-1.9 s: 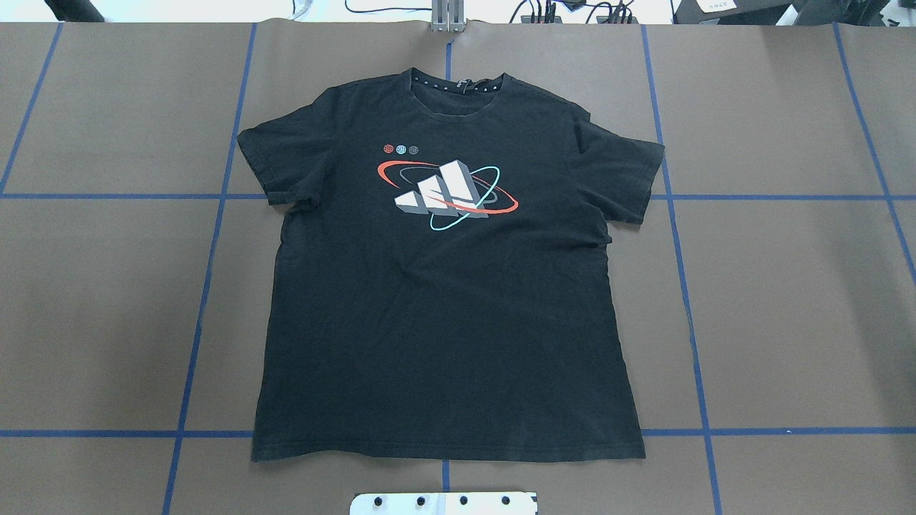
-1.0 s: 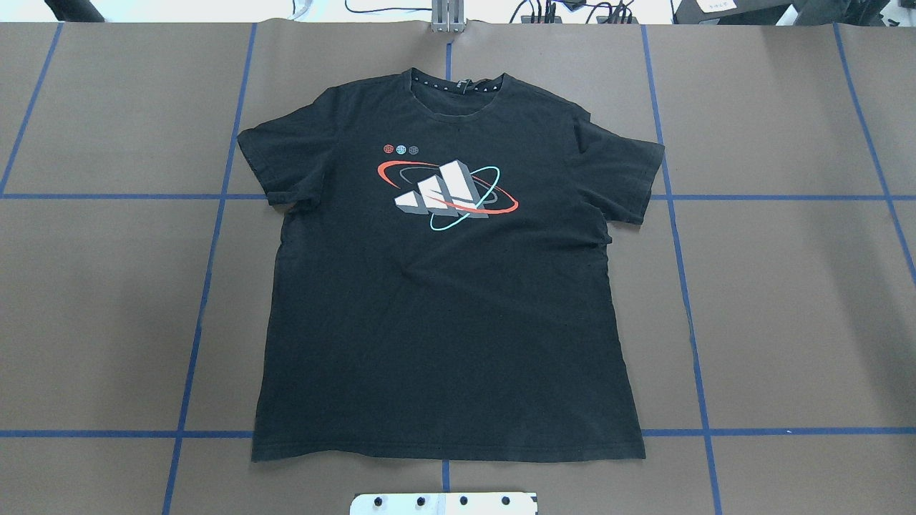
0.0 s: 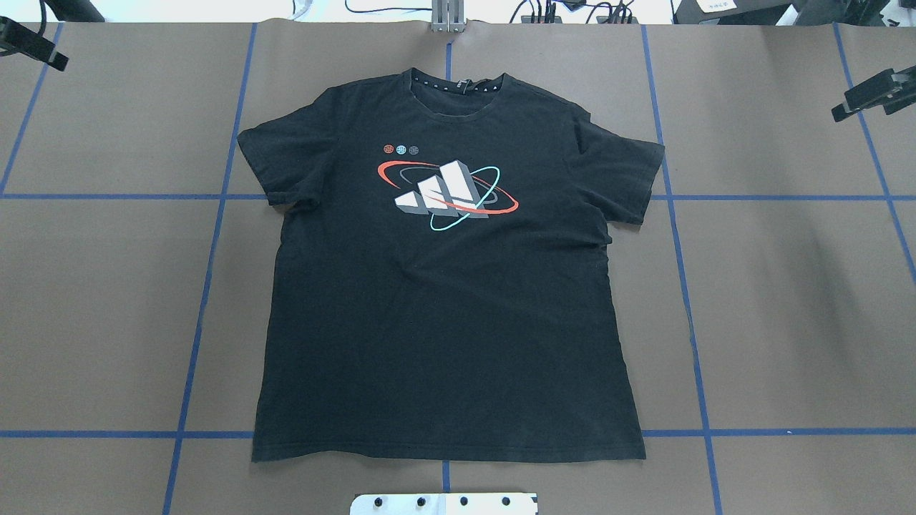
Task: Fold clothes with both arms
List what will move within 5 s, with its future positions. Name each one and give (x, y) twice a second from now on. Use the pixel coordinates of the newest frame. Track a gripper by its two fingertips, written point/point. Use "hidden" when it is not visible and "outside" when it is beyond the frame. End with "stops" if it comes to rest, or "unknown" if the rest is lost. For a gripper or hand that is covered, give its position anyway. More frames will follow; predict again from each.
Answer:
robot's left gripper: (17, 46)/(67, 65) (86, 59)/(133, 67) (97, 52)/(144, 58) stops
robot's right gripper: (832, 116)/(879, 110) (756, 105)/(799, 105) (679, 112)/(721, 112) (657, 134)/(696, 132) (651, 145)/(688, 142) (640, 148)/(676, 144) (637, 153)/(671, 149) (635, 148)/(653, 145) (636, 137)/(637, 137) (601, 123)/(602, 123) (533, 139)/(534, 139)

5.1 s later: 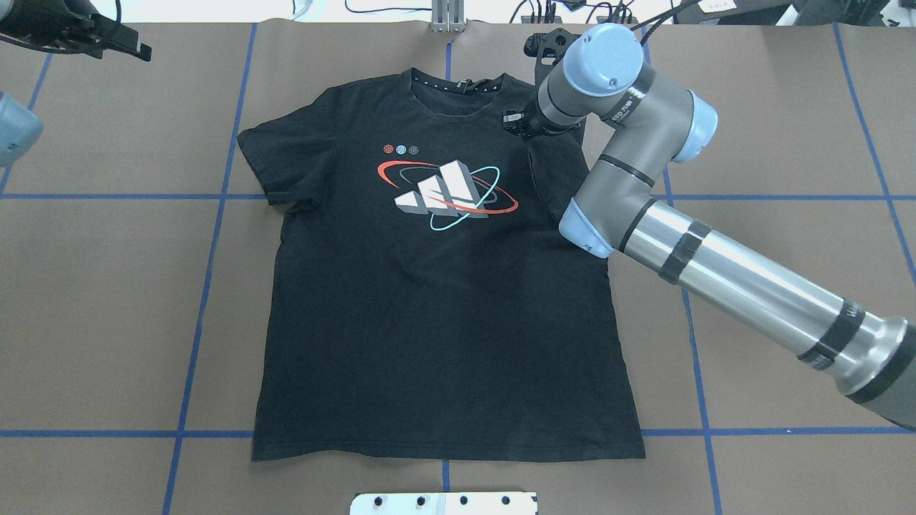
robot's left gripper: (103, 53)/(148, 56) (111, 50)/(156, 54) (170, 63)/(214, 65) (211, 98)/(250, 102) (232, 121)/(264, 126) (235, 129)/(263, 133) (238, 133)/(261, 137) (250, 136)/(250, 136) (262, 124)/(263, 124) (311, 115)/(312, 115) (390, 104)/(390, 104)
robot's right gripper: (526, 136)/(527, 136) (514, 128)/(523, 128) (470, 114)/(511, 121) (461, 108)/(511, 119) (477, 110)/(527, 122) (497, 121)/(548, 133) (499, 122)/(550, 134) (502, 120)/(553, 132) (506, 117)/(556, 129) stops

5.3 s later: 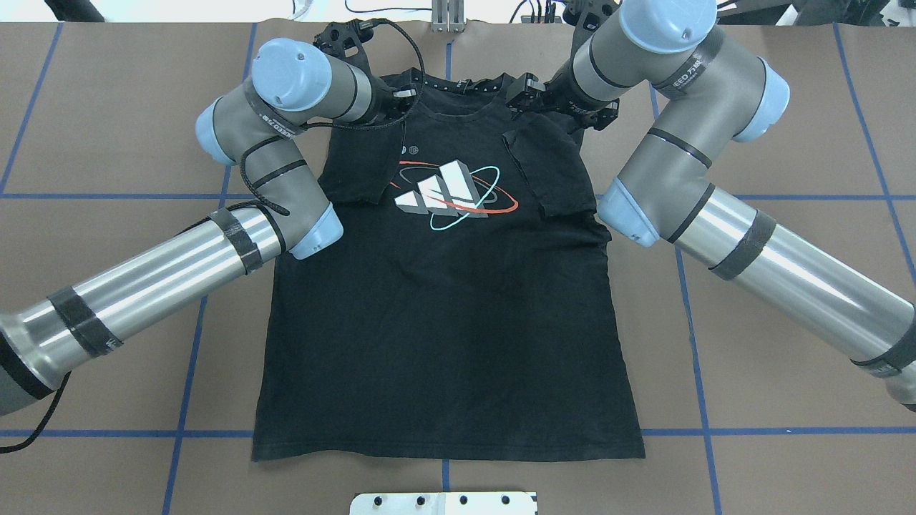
robot's left gripper: (403, 113)/(405, 112) (397, 115)/(424, 106) (345, 166)/(388, 153) (282, 203)/(326, 191) (266, 215)/(308, 204) (250, 237)/(287, 229) (230, 257)/(265, 250) (226, 260)/(261, 253) (221, 262)/(256, 256) stops
robot's right gripper: (515, 116)/(566, 129) (517, 120)/(568, 134) (571, 170)/(625, 187) (647, 244)/(699, 260) (667, 331)/(712, 346) (660, 379)/(704, 391) (650, 426)/(694, 435) (625, 446)/(670, 454) (608, 445)/(651, 453) stops

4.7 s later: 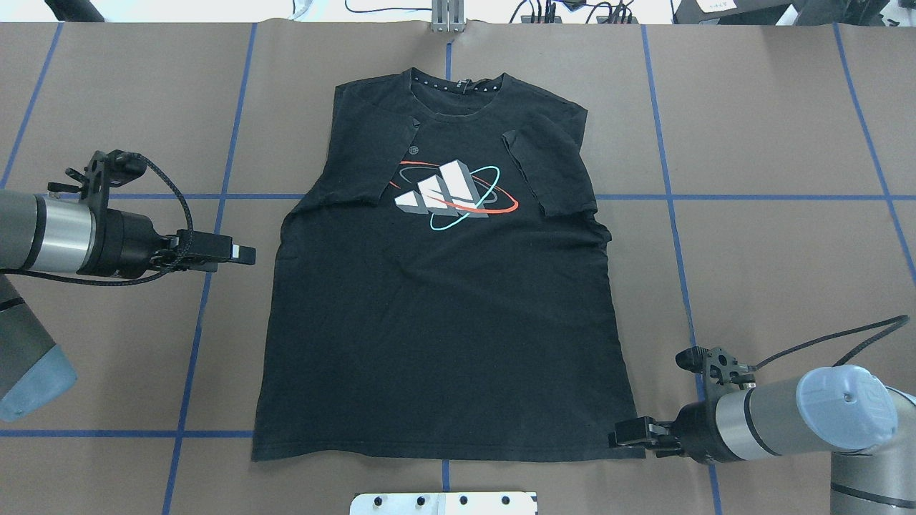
robot's left gripper: (220, 264)/(255, 257) (220, 263)/(255, 257) (220, 264)/(255, 257) (220, 264)/(255, 258) (217, 271)/(252, 264) (237, 343)/(269, 331) (252, 403)/(286, 391) (258, 437)/(293, 424) (251, 441)/(287, 428) (251, 449)/(287, 437) (254, 451)/(289, 439)
robot's right gripper: (610, 441)/(653, 449) (611, 442)/(647, 449) (614, 445)/(641, 450) (621, 446)/(632, 448) (626, 445)/(627, 445) (622, 442)/(623, 443) (617, 441)/(619, 441) (621, 434)/(622, 434) stops

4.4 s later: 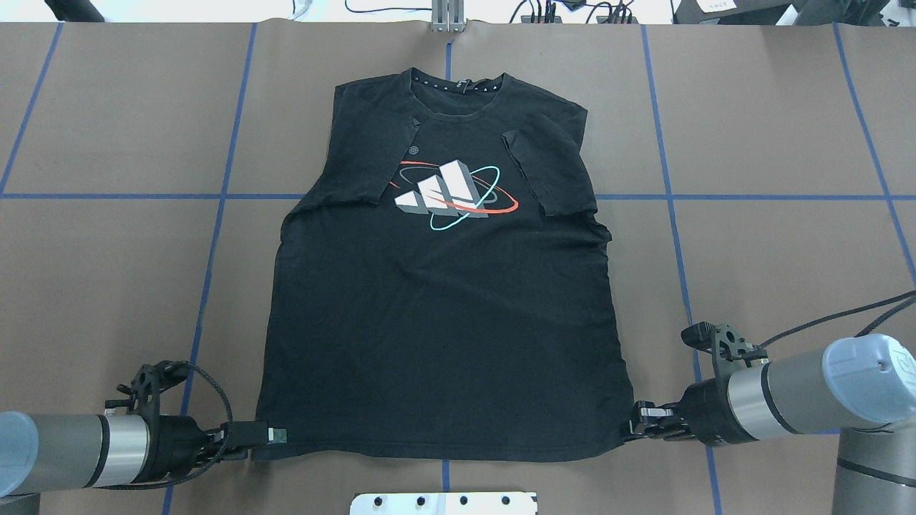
black printed T-shirt: (449, 278) (449, 278) (449, 278) (449, 278) (449, 278) (449, 279) (446, 293) (450, 328) (448, 354) (440, 370) (437, 366)
robot's left gripper: (251, 449)/(287, 436) (253, 451)/(288, 439) (259, 451)/(290, 441) (265, 450)/(290, 442) (277, 447)/(281, 445) (276, 447)/(276, 447) (245, 473)/(245, 473) outside outside outside outside
robot's right gripper: (622, 432)/(623, 432) (624, 428)/(625, 429) (628, 424)/(630, 425) (630, 422)/(631, 423) (630, 422)/(631, 422) (631, 420)/(632, 420) (656, 424)/(657, 425) (701, 471)/(702, 472) (722, 496)/(723, 497) (726, 507)/(727, 507) (713, 485)/(714, 486)

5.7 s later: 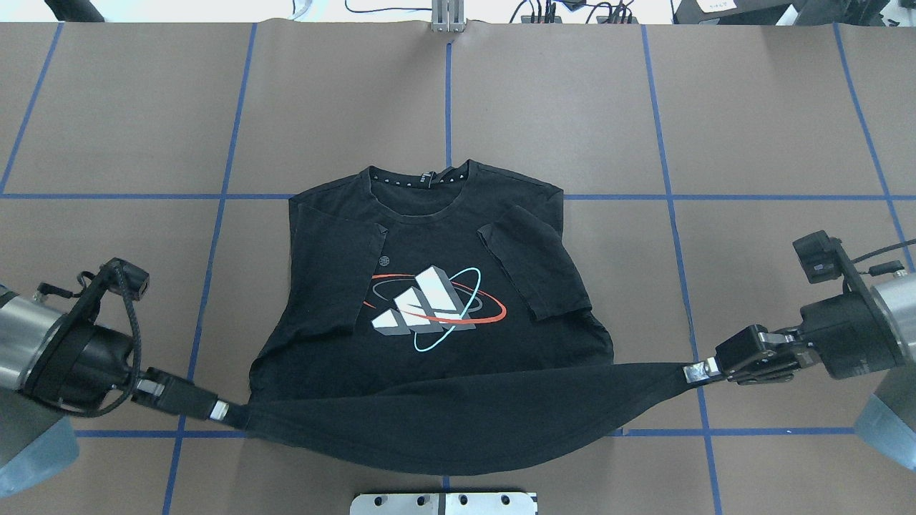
black printed T-shirt: (439, 330) (440, 306) (434, 295) (435, 288) (437, 282) (434, 277) (434, 272) (431, 266) stops
robot's left gripper: (250, 421)/(250, 421) (243, 292)/(243, 292) (232, 264)/(232, 264) (253, 239)/(253, 239) (258, 216)/(258, 215) (258, 203)/(259, 203) (265, 193)/(266, 193) (248, 178)/(248, 178) stops
robot's right gripper: (682, 377)/(683, 378) (658, 309)/(659, 309) (627, 243)/(628, 243) (630, 215)/(630, 216) (617, 194)/(617, 195) (606, 183)/(606, 183) (607, 179)/(608, 180) (611, 168)/(612, 169) (611, 172)/(612, 173) (614, 177)/(615, 178) (603, 168)/(604, 169)

